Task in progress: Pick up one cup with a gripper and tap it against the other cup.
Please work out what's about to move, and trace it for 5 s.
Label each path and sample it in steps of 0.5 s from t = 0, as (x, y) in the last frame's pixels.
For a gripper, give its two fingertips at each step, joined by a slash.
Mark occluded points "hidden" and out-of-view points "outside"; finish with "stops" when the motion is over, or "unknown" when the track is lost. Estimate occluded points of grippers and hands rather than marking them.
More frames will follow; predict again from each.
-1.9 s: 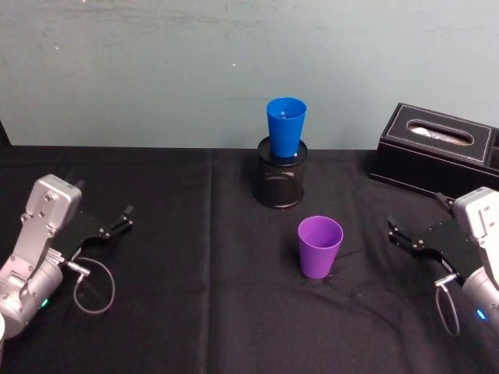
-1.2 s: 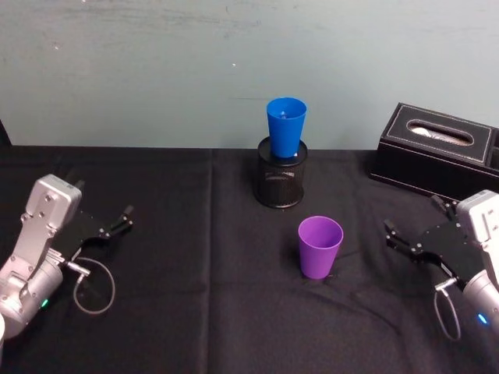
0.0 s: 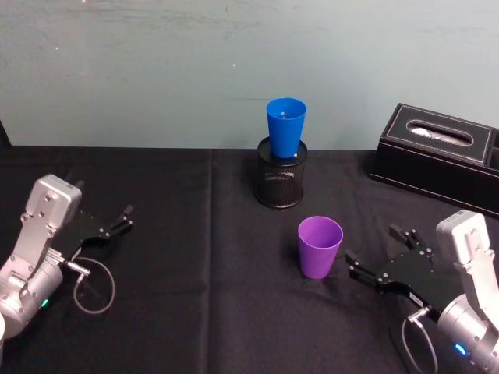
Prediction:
purple plastic cup: (320, 246) (320, 246) (320, 246) (320, 246) (320, 246) (320, 246) (320, 246) (320, 246) (321, 245) (322, 242) (327, 232)
robot's right gripper: (348, 257)/(390, 232) (330, 264)/(371, 238) (315, 267)/(355, 239) (307, 262)/(346, 236) (301, 254)/(340, 229) (297, 250)/(335, 226) (295, 250)/(333, 225) (299, 247)/(328, 228) (300, 246)/(328, 228) (301, 243)/(329, 225) (303, 235)/(332, 216)

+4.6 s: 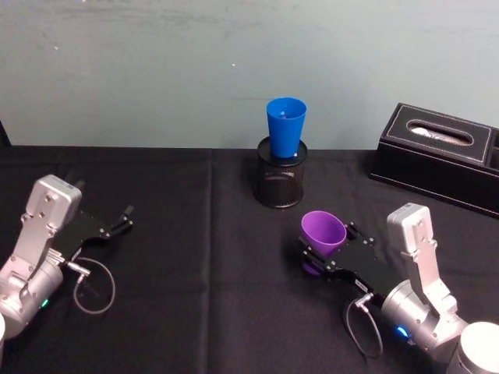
purple plastic cup: (323, 242) (329, 230) (334, 218) (340, 207) (342, 204) (344, 200) (344, 194) (342, 185) (339, 171) (333, 156) (326, 145)
robot's right gripper: (301, 242)/(329, 224) (304, 233)/(332, 215) (310, 220)/(340, 202) (319, 202)/(350, 184) (321, 198)/(352, 181) (321, 199)/(352, 181) (321, 198)/(352, 181) (318, 184)/(349, 168) (316, 169)/(346, 155) (311, 152)/(341, 138) (303, 142)/(333, 128)

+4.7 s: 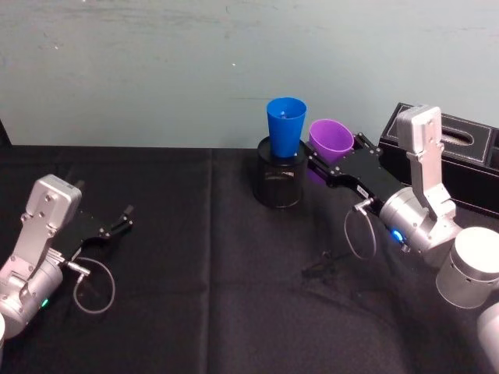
purple plastic cup: (330, 150) (323, 142) (319, 136) (314, 131) (313, 129) (315, 133) (317, 136) (324, 147) (329, 158) (332, 164) (331, 163)
robot's right gripper: (307, 148)/(337, 134) (301, 140)/(330, 125) (295, 134)/(324, 119) (291, 130)/(320, 115) (289, 126)/(318, 110) (291, 126)/(320, 110) (296, 136)/(324, 120) (300, 143)/(329, 127) (309, 160)/(338, 144) stops

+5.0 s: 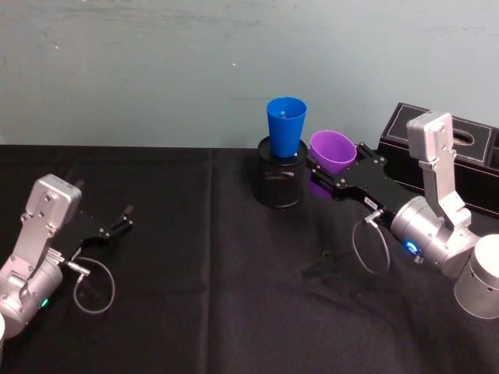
purple plastic cup: (331, 163) (334, 173) (331, 208) (328, 226) (326, 242) (327, 245) stops
robot's right gripper: (309, 162)/(338, 145) (312, 173)/(340, 156) (308, 208)/(336, 189) (305, 232)/(333, 214) (305, 243)/(332, 225) (306, 247)/(333, 228) (304, 247)/(334, 227) (302, 250)/(338, 225) (302, 250)/(338, 225) (302, 242)/(338, 216) (301, 233)/(338, 205)

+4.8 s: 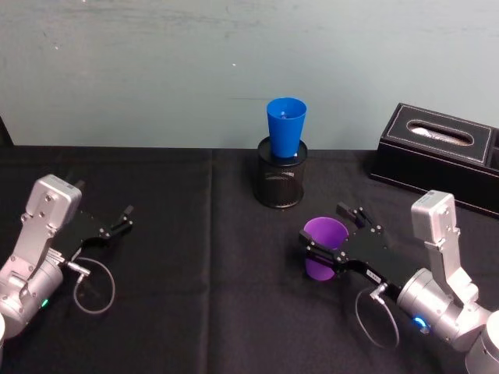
robot's right gripper: (301, 237)/(337, 210) (302, 229)/(339, 202) (302, 229)/(339, 202) (306, 226)/(344, 200) (338, 206)/(380, 189) (357, 201)/(401, 188) (357, 213)/(401, 202) (362, 218)/(406, 208) stops

